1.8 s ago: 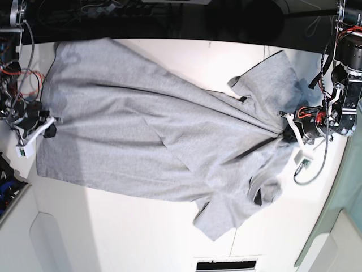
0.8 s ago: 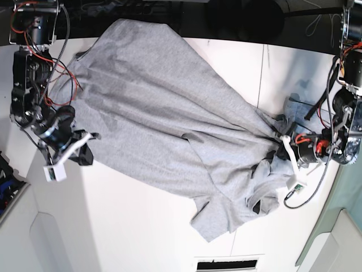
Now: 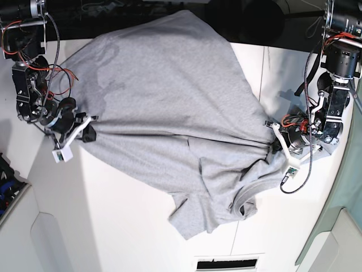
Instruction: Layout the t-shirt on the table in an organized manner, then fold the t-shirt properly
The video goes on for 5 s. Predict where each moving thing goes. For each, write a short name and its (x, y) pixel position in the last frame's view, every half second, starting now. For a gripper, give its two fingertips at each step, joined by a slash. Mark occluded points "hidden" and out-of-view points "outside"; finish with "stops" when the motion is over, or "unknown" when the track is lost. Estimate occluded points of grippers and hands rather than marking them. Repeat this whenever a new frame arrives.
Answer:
grey t-shirt: (178, 112) (186, 113) (189, 115) (195, 120) (201, 124) (202, 126) (203, 127) (203, 133) (199, 137) (192, 130) (192, 130)
robot's left gripper: (272, 137)/(272, 137) (279, 169)/(268, 165) (257, 129)/(253, 125) (229, 90)/(229, 90) (254, 139)/(253, 139) (242, 170)/(242, 170) (256, 125)/(256, 125) (282, 127)/(282, 127) (269, 152)/(269, 151) (278, 162)/(278, 162) (296, 119)/(296, 119)
robot's right gripper: (98, 133)/(98, 133) (114, 115)/(114, 115) (133, 183)/(133, 183) (152, 161)/(152, 161) (133, 117)/(133, 117) (144, 132)/(144, 132) (135, 187)/(135, 187) (113, 156)/(113, 157) (88, 113)/(88, 113) (75, 153)/(75, 153) (112, 167)/(112, 167)

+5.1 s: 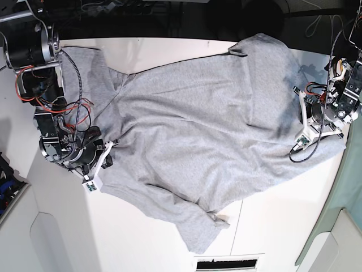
grey t-shirt: (192, 130) (183, 126) (168, 120) (164, 118) (171, 119) stops
robot's left gripper: (297, 111)/(296, 111) (276, 132)/(275, 132) (274, 139)/(274, 138) (275, 160)/(274, 159) (281, 154)/(281, 154) (290, 153)/(290, 153) (296, 166)/(290, 162) (315, 126)/(306, 122) (300, 82)/(292, 76) (307, 79)/(298, 74) (334, 72)/(323, 68)
robot's right gripper: (110, 162)/(109, 162) (73, 136)/(72, 136) (49, 121)/(49, 121) (77, 180)/(77, 180) (72, 165)/(72, 165) (43, 167)/(42, 167) (21, 149)/(21, 149) (20, 84)/(16, 83) (36, 69)/(29, 66) (75, 64)/(68, 62) (81, 80)/(73, 78)

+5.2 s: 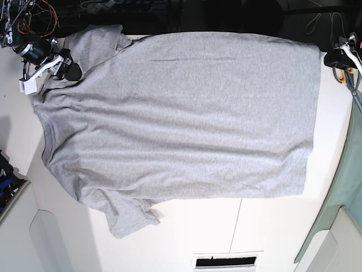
grey t-shirt: (174, 119) (174, 119) (174, 119) (174, 119) (169, 123) (163, 137) (160, 152) (160, 154) (158, 154) (156, 144) (154, 134)
robot's left gripper: (335, 70)/(324, 67) (332, 65)/(322, 65) (320, 62)/(309, 61) (315, 54)/(307, 52) (307, 73)/(307, 73) (309, 92)/(308, 91) (315, 115)/(314, 115) (308, 131)/(304, 130) (311, 119)/(298, 116) (307, 117)/(292, 116) (292, 111)/(291, 111)
robot's right gripper: (80, 82)/(72, 80) (80, 82)/(72, 80) (80, 82)/(72, 80) (80, 82)/(72, 80) (61, 93)/(60, 93) (30, 119)/(30, 119) (47, 165)/(46, 165) (68, 163)/(58, 161) (26, 146)/(15, 138) (59, 132)/(47, 123) (54, 124)/(53, 124)

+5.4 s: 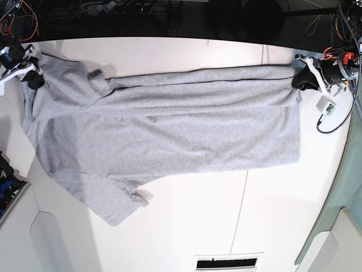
grey t-shirt: (152, 126) (148, 109) (147, 105) (147, 105) (147, 105) (147, 105) (149, 96) (148, 85) stops
robot's left gripper: (293, 88)/(291, 87) (292, 74)/(291, 73) (282, 102)/(272, 91) (305, 145)/(294, 142) (296, 136)/(286, 136) (278, 136)/(277, 136) (287, 134)/(286, 134) (294, 104)/(292, 103) (293, 102)/(292, 101) (293, 100)/(292, 100) (293, 98)/(292, 98)
robot's right gripper: (40, 91)/(39, 91) (35, 73)/(28, 71) outside (13, 162)/(1, 154) (37, 146)/(25, 140) (53, 150)/(46, 146) (37, 152)/(37, 152) (30, 113)/(27, 112) (15, 158)/(5, 153) (79, 142)/(66, 141) (91, 147)/(91, 147)

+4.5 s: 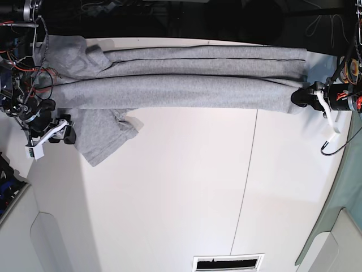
grey t-shirt: (147, 83) (147, 83) (151, 80) (155, 76) (158, 72) (158, 71) (156, 72) (149, 74) (142, 76) (131, 77) (129, 76)
robot's left gripper: (293, 100)/(292, 100) (293, 99)/(292, 99) (290, 90)/(289, 90) (292, 93)/(287, 92) (314, 98)/(306, 96) (302, 82)/(289, 79) (282, 74)/(281, 74) (303, 118)/(302, 117) (245, 113)/(243, 112) (165, 93)/(163, 91) (138, 102)/(124, 88)
robot's right gripper: (76, 142)/(62, 141) (92, 144)/(91, 144) (58, 109)/(57, 109) (64, 75)/(53, 76) (48, 102)/(44, 103) (55, 67)/(55, 67) (55, 73)/(55, 73) (54, 87)/(54, 87) (57, 88)/(57, 88) (57, 88)/(57, 88) (31, 108)/(20, 106)

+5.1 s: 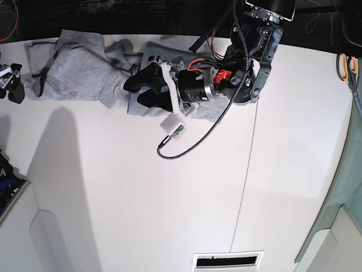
grey t-shirt: (129, 76) (129, 76) (113, 81) (123, 86) (157, 92) (180, 94) (184, 94) (187, 94) (195, 97) (204, 102) (204, 102)
robot's left gripper: (138, 102)/(124, 88) (166, 114)/(151, 102) (193, 122)/(178, 110) (209, 82)/(194, 73) (208, 74)/(193, 64) (242, 81)/(229, 76) (265, 96)/(263, 96) (201, 79)/(200, 78) (218, 116)/(217, 116) (219, 142)/(218, 142) (218, 115)/(217, 115)
robot's right gripper: (22, 105)/(7, 101) (54, 86)/(40, 81) (49, 89)/(48, 88) (44, 129)/(42, 129) (180, 107)/(165, 113) (219, 100)/(199, 111) (182, 144)/(168, 150) (160, 167)/(159, 167) (159, 107)/(159, 107) (160, 97)/(160, 97) (177, 128)/(176, 128)

